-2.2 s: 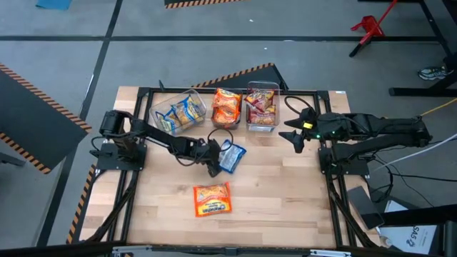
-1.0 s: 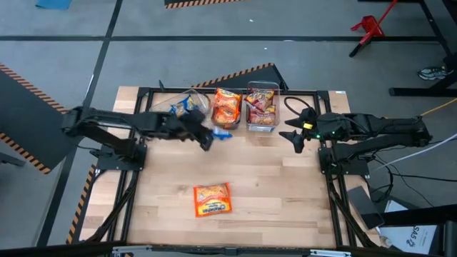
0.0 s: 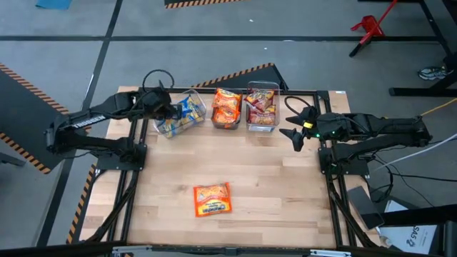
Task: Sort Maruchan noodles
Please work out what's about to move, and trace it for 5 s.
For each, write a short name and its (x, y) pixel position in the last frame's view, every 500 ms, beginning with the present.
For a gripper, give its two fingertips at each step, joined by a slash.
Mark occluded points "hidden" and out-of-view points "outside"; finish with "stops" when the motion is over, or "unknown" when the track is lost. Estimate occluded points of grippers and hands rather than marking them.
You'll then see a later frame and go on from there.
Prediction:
blue noodle packet: (176, 113) (169, 118) (172, 120) (172, 116) (178, 89) (182, 102) (180, 116) (171, 120) (167, 119) stops
robot's left gripper: (173, 111)/(173, 111) (168, 109)/(168, 109) (175, 113)/(175, 113) (173, 107)/(173, 107) (175, 82)/(175, 82) (183, 91)/(183, 91) (186, 114)/(186, 114) (170, 113)/(170, 112) (163, 112)/(163, 111) (163, 113)/(164, 112) (158, 110)/(161, 106)

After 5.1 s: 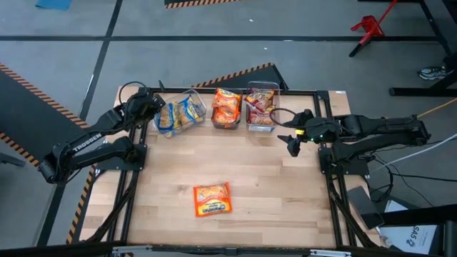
robot's left gripper: (157, 109)/(161, 106) (154, 106)/(158, 101) (167, 98)/(170, 94) (164, 112)/(167, 110) (167, 106)/(169, 105) (171, 90)/(172, 91) (173, 119)/(172, 120) (189, 156)/(189, 159) (199, 183)/(196, 190) (200, 185)/(196, 195) (203, 184)/(201, 194)
robot's right gripper: (277, 136)/(284, 125) (277, 137)/(282, 126) (277, 137)/(282, 126) (277, 137)/(283, 126) (276, 136)/(281, 125) (252, 152)/(253, 139) (239, 176)/(241, 166) (246, 187)/(248, 176) (253, 193)/(254, 182) stops

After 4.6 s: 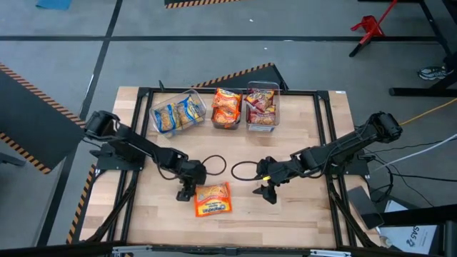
orange noodle packet: (213, 199) (214, 199) (214, 196) (217, 177) (220, 157) (225, 128) (224, 99) (226, 112) stops
robot's left gripper: (199, 185)/(196, 195) (204, 184)/(202, 194) (202, 185)/(202, 191) (205, 181)/(205, 181) (216, 157)/(216, 157) (222, 123)/(222, 123) (223, 91)/(223, 92) (230, 104)/(230, 104) (219, 114)/(220, 114) (221, 119)/(224, 121) (221, 115)/(224, 117)
robot's right gripper: (252, 192)/(254, 180) (254, 191)/(256, 179) (254, 191)/(256, 180) (259, 182)/(262, 170) (263, 171)/(267, 160) (263, 169)/(267, 158) stops

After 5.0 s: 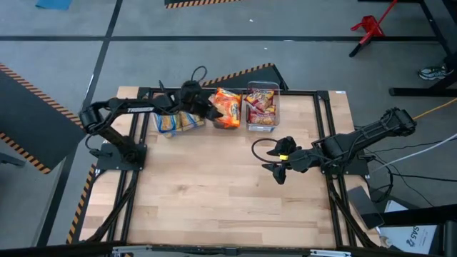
robot's left gripper: (221, 115)/(224, 116) (213, 106)/(214, 107) (178, 96)/(175, 102) (168, 116)/(166, 122) (174, 135)/(171, 140) (182, 141)/(181, 146) stops
robot's right gripper: (262, 165)/(267, 154) (260, 166)/(265, 155) (274, 138)/(276, 125) (307, 122)/(308, 112) (285, 142)/(285, 133) stops

